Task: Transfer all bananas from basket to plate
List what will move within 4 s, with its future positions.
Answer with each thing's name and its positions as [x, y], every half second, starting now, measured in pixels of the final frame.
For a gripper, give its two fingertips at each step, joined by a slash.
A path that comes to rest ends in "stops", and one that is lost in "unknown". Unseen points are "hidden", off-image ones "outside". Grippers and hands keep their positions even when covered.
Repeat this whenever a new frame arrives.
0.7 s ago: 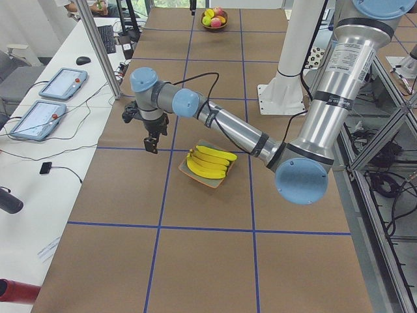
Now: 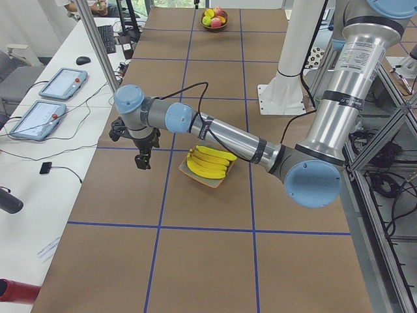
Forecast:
robot's left gripper: [152, 172]/[161, 153] [157, 175]/[165, 155] [161, 179]/[169, 160] [163, 182]/[171, 162] [163, 182]/[171, 162] [165, 186]/[173, 166] [171, 185]/[178, 165] [175, 181]/[183, 161] [173, 185]/[181, 165]
robot's right gripper: [198, 7]/[198, 3] [201, 6]/[200, 2] [204, 5]/[202, 0] [205, 4]/outside [205, 4]/outside [205, 4]/outside [205, 3]/outside [203, 2]/outside outside

